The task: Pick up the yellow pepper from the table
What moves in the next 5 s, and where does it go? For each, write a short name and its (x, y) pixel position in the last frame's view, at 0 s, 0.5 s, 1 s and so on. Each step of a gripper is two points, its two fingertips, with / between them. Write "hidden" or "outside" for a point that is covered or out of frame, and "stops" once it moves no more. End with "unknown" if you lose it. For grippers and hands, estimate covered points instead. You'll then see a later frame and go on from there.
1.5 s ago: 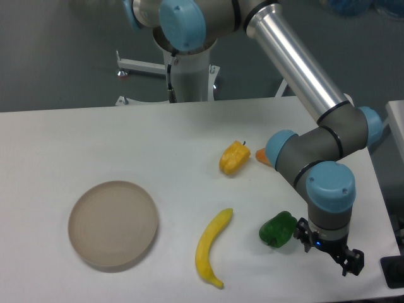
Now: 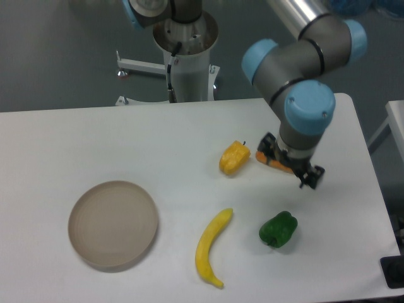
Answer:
yellow pepper: (234, 158) (234, 158) (234, 158) (234, 158) (234, 158) (234, 158) (232, 158) (235, 161) (244, 168) (265, 194) (285, 217)
gripper: (300, 181)/(269, 159) (276, 159)/(247, 140) (258, 155)/(230, 138) (251, 159)/(224, 142) (247, 161)/(222, 142) (246, 159)/(222, 140) (244, 160)/(223, 143) (240, 158)/(228, 148) (255, 166)/(243, 157) (283, 200)/(269, 191) (296, 215)/(281, 205)

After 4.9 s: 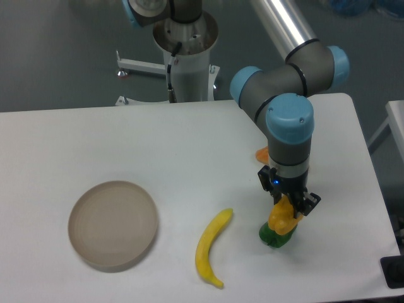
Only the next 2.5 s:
yellow pepper: (284, 217) (290, 220) (292, 222) (293, 223) (299, 234) (306, 246)
gripper: (296, 214)/(281, 205) (301, 217)/(286, 208) (304, 220)/(289, 211) (304, 221)/(289, 211) (309, 229)/(294, 219) (317, 244)/(302, 233)

